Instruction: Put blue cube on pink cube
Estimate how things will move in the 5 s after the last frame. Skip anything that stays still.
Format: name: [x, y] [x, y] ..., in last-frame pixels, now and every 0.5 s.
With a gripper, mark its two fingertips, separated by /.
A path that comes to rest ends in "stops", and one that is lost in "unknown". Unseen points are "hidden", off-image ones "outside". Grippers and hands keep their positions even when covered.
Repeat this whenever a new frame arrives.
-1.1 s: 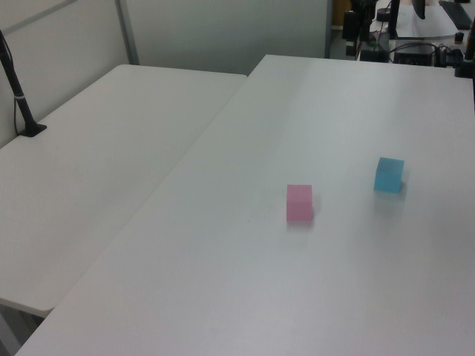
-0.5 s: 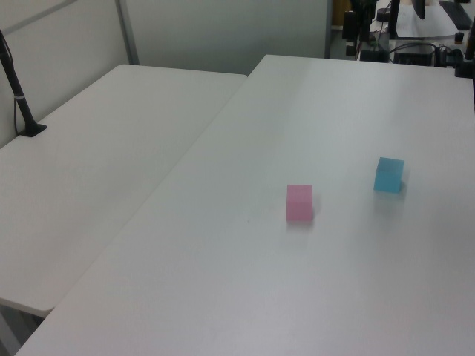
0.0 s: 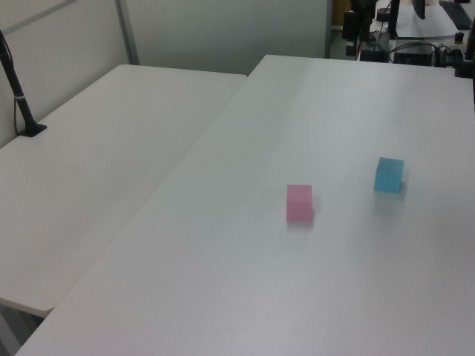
blue cube: [389, 175] [389, 175] [389, 175] [389, 175] [389, 175] [389, 175] [389, 175] [389, 175] [386, 175] [382, 155] [370, 108]
gripper: [364, 42]/[351, 56] [364, 42]/[351, 56] [390, 50]/[380, 65] [432, 61]/[427, 77] [414, 106]/[408, 123] [401, 140]/[395, 158] [396, 159]/[390, 178] [396, 168]/[390, 186] [392, 172]/[388, 184] [388, 153]/[384, 166] [379, 98]/[375, 110]

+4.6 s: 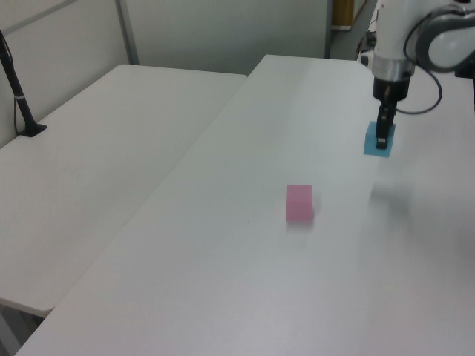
blue cube: [379, 139] [367, 96] [337, 111] [310, 135] [295, 165] [293, 172] [296, 179] stops
gripper: [386, 138]/[382, 150] [373, 91]/[370, 103] [340, 98]/[336, 109] [312, 133]/[307, 146] [302, 161]/[298, 175] [296, 169]/[296, 183] [300, 174]/[301, 189] [301, 173]/[303, 192] [300, 158]/[302, 180] [316, 103]/[313, 123] [357, 46]/[345, 61]

